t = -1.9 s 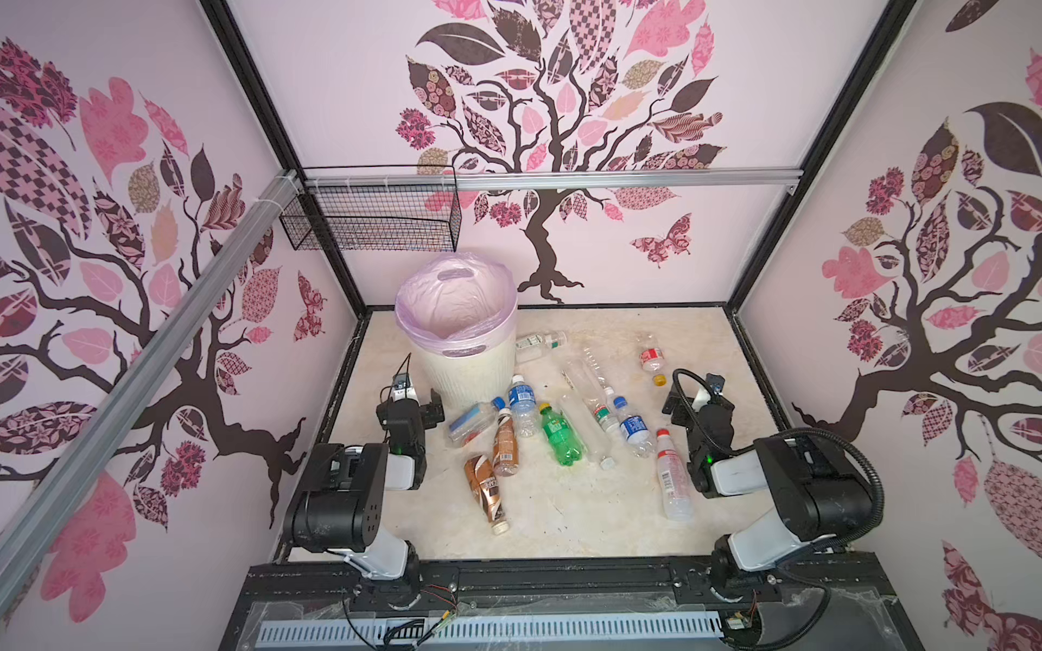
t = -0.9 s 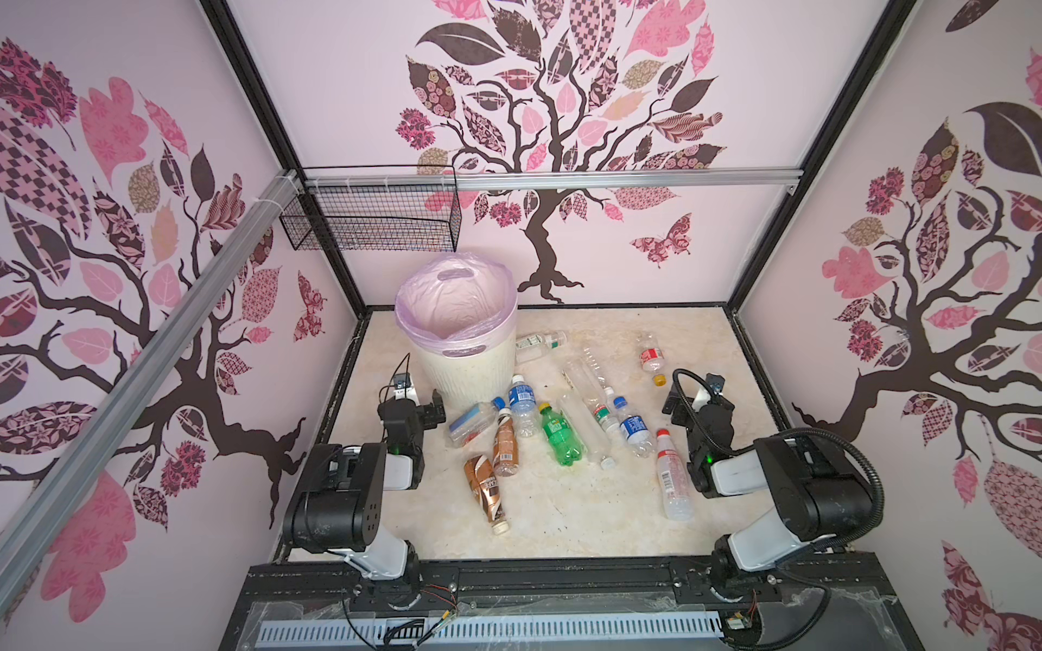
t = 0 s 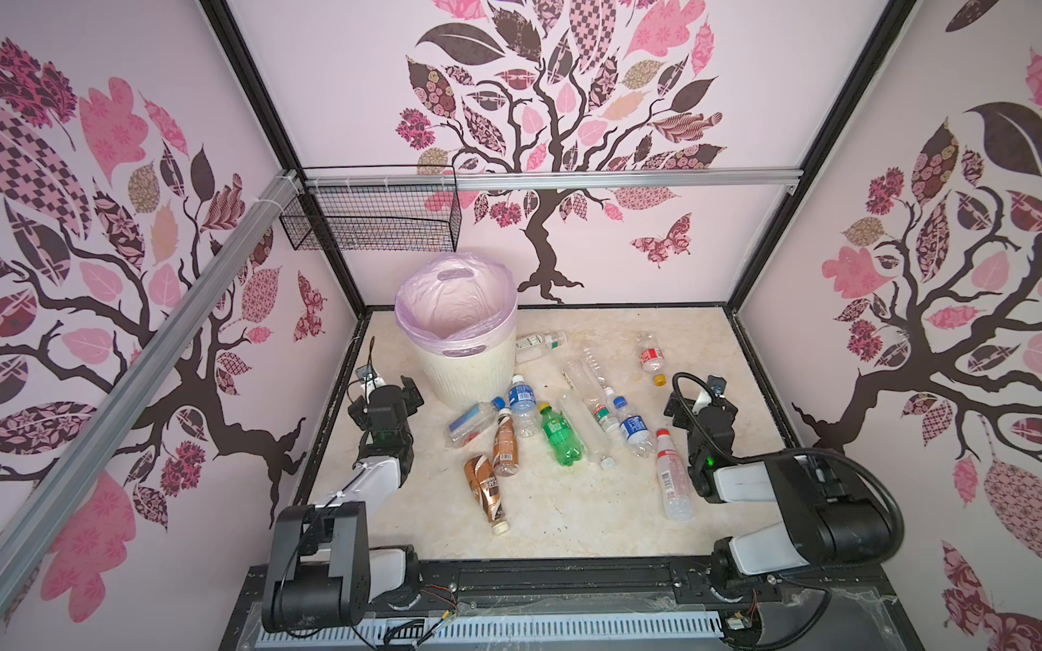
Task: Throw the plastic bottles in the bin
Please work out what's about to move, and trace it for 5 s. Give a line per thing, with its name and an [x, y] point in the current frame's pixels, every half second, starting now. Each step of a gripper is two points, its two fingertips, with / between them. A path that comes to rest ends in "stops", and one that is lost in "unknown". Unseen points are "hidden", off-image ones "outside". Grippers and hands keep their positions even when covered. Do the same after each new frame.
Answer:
brown and white coffee bottle: [485, 492] [485, 492] [485, 492] [485, 492] [485, 492] [486, 492] [486, 494] [479, 495] [467, 460] [457, 343] hidden
robot's left gripper: [363, 396]/[402, 378] [360, 409]/[396, 379] [404, 435]/[440, 408] [441, 467]/[480, 447] [455, 478]/[492, 460] [459, 478]/[489, 463] [463, 477]/[484, 467] [455, 474]/[475, 465] [440, 436]/[462, 428] [423, 311]/[449, 306] [391, 181]/[422, 176]
robot's right gripper: [677, 386]/[718, 396] [693, 369]/[729, 390] [661, 368]/[697, 381] [623, 383]/[661, 387] [616, 393]/[653, 394] [614, 396]/[651, 396] [614, 395]/[651, 395] [613, 395]/[649, 395] [607, 392]/[643, 392] [582, 351]/[617, 350] [581, 355]/[617, 351]

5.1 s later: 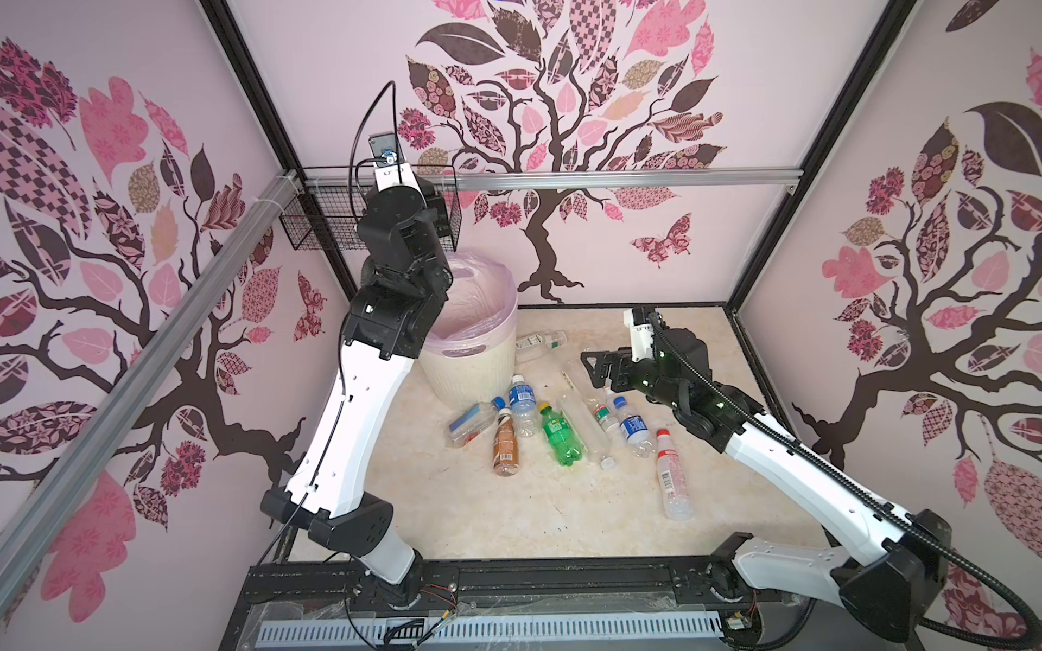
clear bottle with yellow cap: hidden hidden hidden hidden [651, 356] [651, 356] [651, 356] [649, 357] [634, 344] [583, 275] [627, 166]
robot's left gripper: [381, 185]/[411, 178] [425, 256]/[473, 252] [462, 305]/[510, 300] [513, 353]/[557, 356] [518, 344]/[563, 353] [545, 343]/[586, 351] [567, 335]/[607, 343] [565, 337]/[605, 345] [552, 321]/[596, 329] [489, 295]/[533, 293] [435, 286]/[472, 267]
robot's right gripper: [581, 356]/[617, 352] [585, 358]/[621, 353] [589, 367]/[627, 363] [633, 361]/[672, 369] [635, 336]/[672, 347] [636, 347]/[671, 354] [634, 347]/[666, 350] [636, 353]/[658, 354] [629, 340]/[649, 345] [572, 263]/[591, 267] [617, 149]/[637, 155]

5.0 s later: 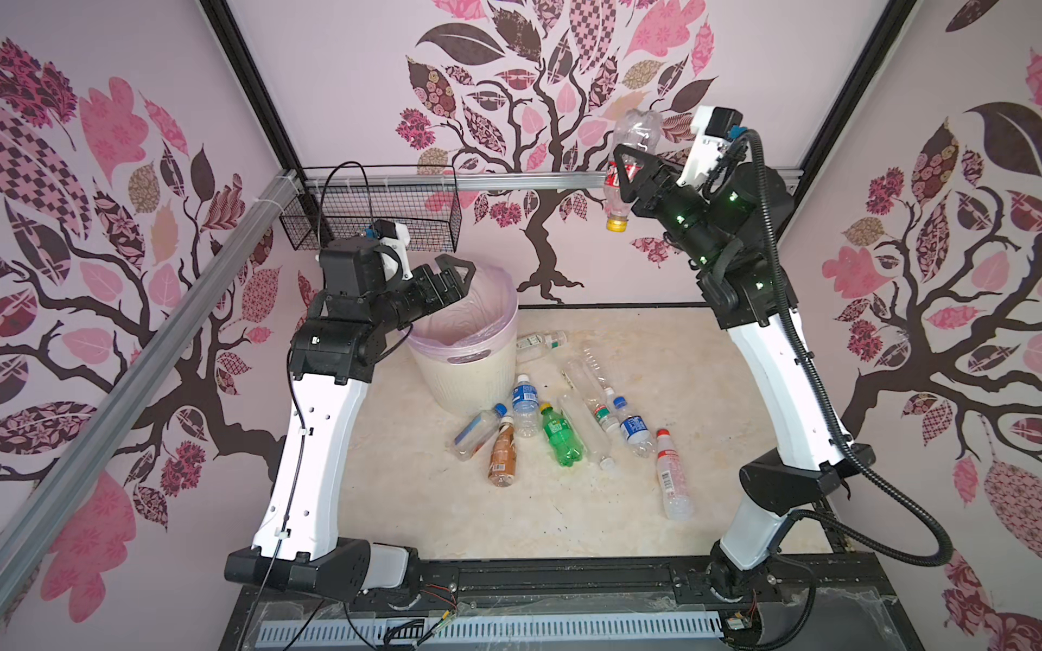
clear bottle with yellow cap: [627, 166] [529, 225] hidden hidden hidden hidden hidden hidden hidden hidden hidden
white bin with purple liner: [461, 334] [461, 334] [461, 334] [461, 334] [461, 334] [461, 334] [460, 333] [458, 332] [444, 327] [435, 324] [435, 324]
robot's left gripper: [435, 286]/[472, 267] [421, 293]/[455, 271] [420, 300]/[455, 279] [422, 303]/[457, 282] [478, 321]/[521, 317] [526, 364]/[571, 375] [540, 368]/[582, 378] [524, 355]/[564, 361] [496, 349]/[537, 351] [480, 359]/[521, 360] [484, 385]/[524, 392]
robot's right gripper: [617, 149]/[637, 155] [515, 205]/[534, 209] [483, 240]/[517, 242] [529, 229]/[564, 233] [577, 296]/[613, 299] [609, 345]/[645, 350] [611, 357]/[646, 363] [617, 360]/[651, 369] [612, 358]/[644, 367] [608, 361]/[638, 370] [597, 386]/[629, 390]

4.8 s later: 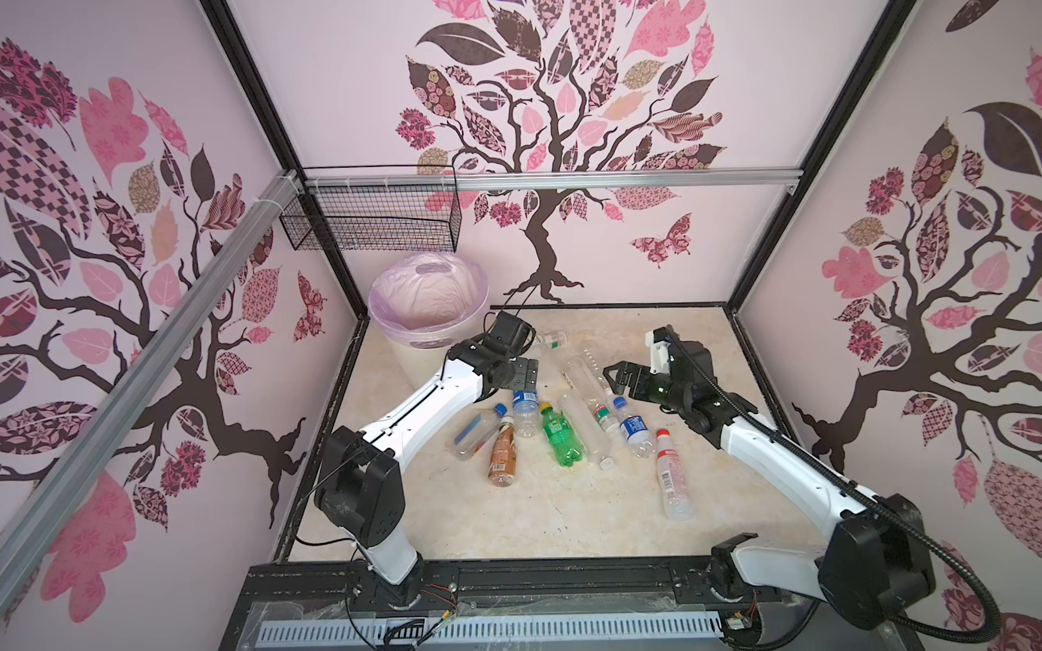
square clear bottle with blue cap: [475, 431] [475, 431] [475, 431] [476, 431] [477, 431] [478, 431] [479, 429] [487, 407] [497, 345] [475, 246] [429, 244]
robot's left gripper: [487, 370]/[528, 376] [471, 399]/[512, 406] [455, 426]/[496, 433] [456, 433]/[495, 440] [456, 436]/[490, 440] [460, 442]/[488, 445] [463, 442]/[484, 445] [471, 428]/[491, 430] [487, 374]/[509, 377] [470, 256]/[500, 258] [382, 215]/[416, 208]
robot's right gripper: [603, 372]/[635, 378] [588, 402]/[617, 400] [588, 408]/[617, 406] [588, 409]/[616, 406] [588, 409]/[616, 406] [588, 410]/[616, 408] [588, 410]/[616, 408] [590, 408]/[619, 406] [592, 382]/[619, 380] [601, 345]/[626, 343] [598, 340]/[623, 338]

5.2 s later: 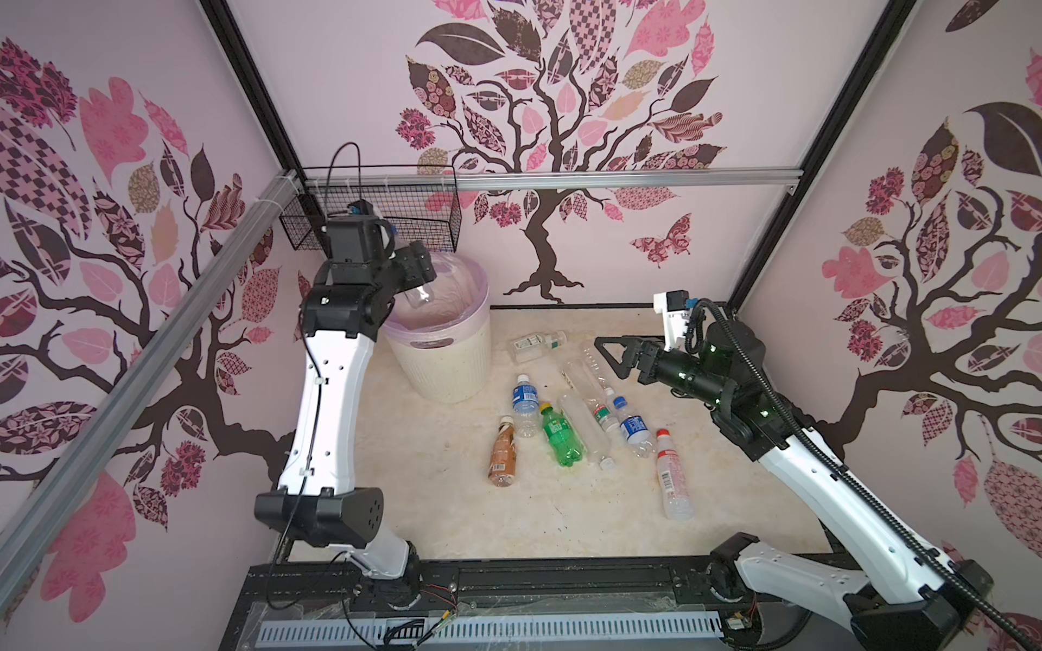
clear bottle with red cap: [672, 475] [672, 475] [672, 475] [672, 475] [673, 476] [675, 477] [671, 473] [670, 459] [664, 438] [636, 396] [609, 377]
robot's left gripper: [385, 265]/[426, 252] [417, 270]/[466, 261] [508, 304]/[557, 317] [552, 360]/[594, 385] [548, 374]/[590, 395] [554, 380]/[597, 401] [552, 389]/[594, 408] [546, 393]/[590, 411] [549, 403]/[592, 416] [541, 404]/[582, 406] [561, 405]/[597, 400]
robot's right gripper: [596, 341]/[621, 340] [594, 348]/[619, 347] [611, 364]/[647, 368] [644, 404]/[685, 417] [656, 437]/[697, 453] [660, 458]/[695, 476] [659, 459]/[684, 473] [662, 462]/[680, 473] [663, 416]/[681, 427] [627, 373]/[641, 383] [605, 360]/[617, 369]

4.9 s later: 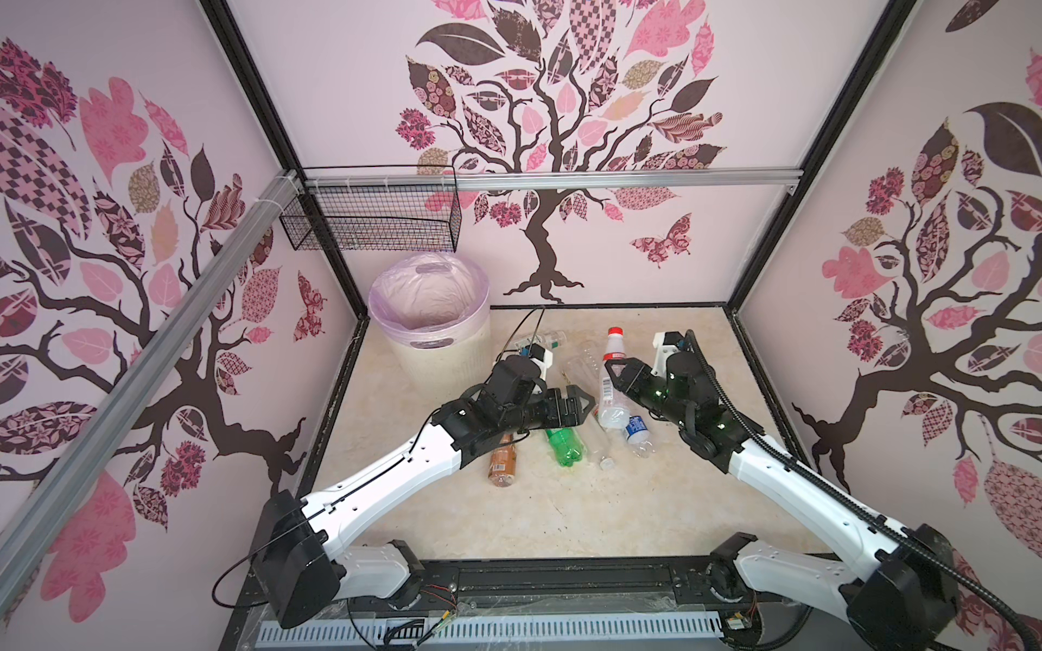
clear bottle with red cap: [612, 381] [599, 365] [588, 360] [585, 357] [574, 356] [556, 352] [494, 282] [403, 174] [394, 205] hidden hidden
robot's left gripper: [557, 407]/[594, 402] [566, 401]/[598, 396] [576, 402]/[602, 398] [582, 398]/[604, 394] [583, 396]/[599, 393] [557, 398]/[573, 396] [505, 327]/[523, 324] [412, 217]/[440, 214] [403, 270]/[447, 259] [409, 263]/[456, 252] [481, 295]/[527, 293]
robot's right gripper: [606, 362]/[619, 372] [593, 345]/[604, 354] [581, 345]/[592, 353] [576, 342]/[587, 349] [574, 341]/[588, 349] [576, 344]/[600, 353] [585, 312]/[610, 317] [575, 307]/[600, 308] [567, 313]/[591, 313] [567, 316]/[591, 317] [578, 337]/[606, 337]

